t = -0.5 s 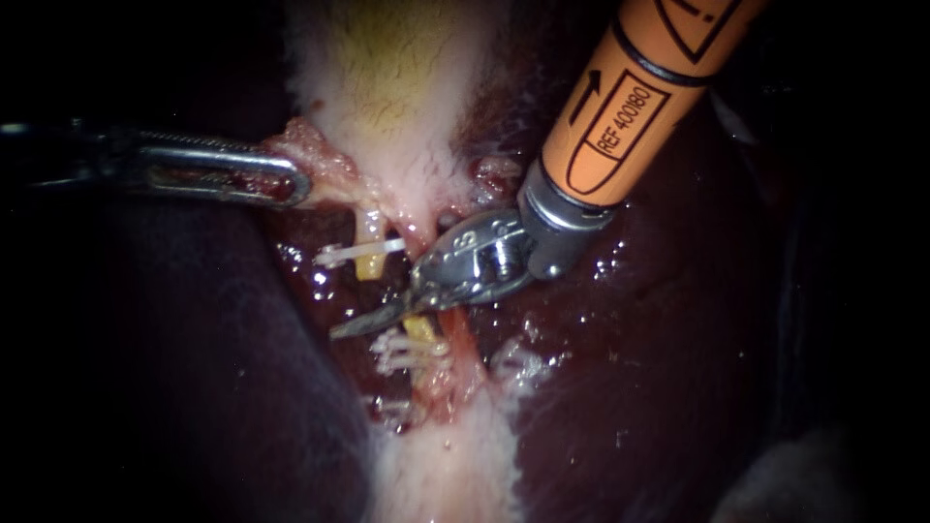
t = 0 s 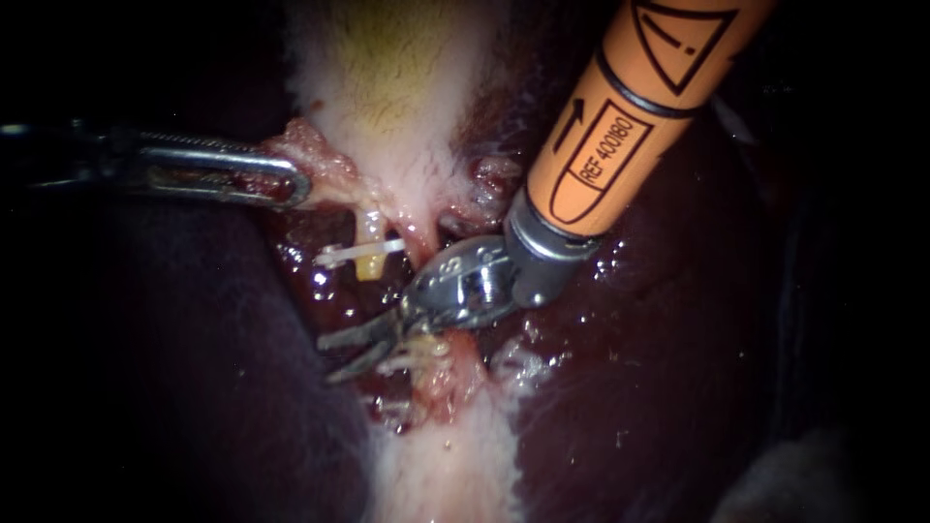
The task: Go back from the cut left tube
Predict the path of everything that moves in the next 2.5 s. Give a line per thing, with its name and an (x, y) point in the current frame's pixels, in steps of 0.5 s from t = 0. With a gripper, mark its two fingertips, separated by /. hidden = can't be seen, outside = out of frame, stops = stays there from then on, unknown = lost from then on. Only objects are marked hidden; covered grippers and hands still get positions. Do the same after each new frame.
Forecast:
gallbladder with clipped duct: (397, 105) (395, 104) (394, 103) (394, 103) (410, 102) (420, 105)
left gripper: (311, 186)/(304, 193) (309, 185)/(302, 192) (308, 185)/(301, 192) (307, 183)/(299, 190) (341, 177)/(334, 186) (366, 182)/(359, 190)
right gripper: (317, 343)/(327, 381) (374, 313)/(376, 377) (453, 278)/(448, 363) (577, 270)/(581, 353) (584, 263)/(590, 346) (587, 263)/(593, 346)

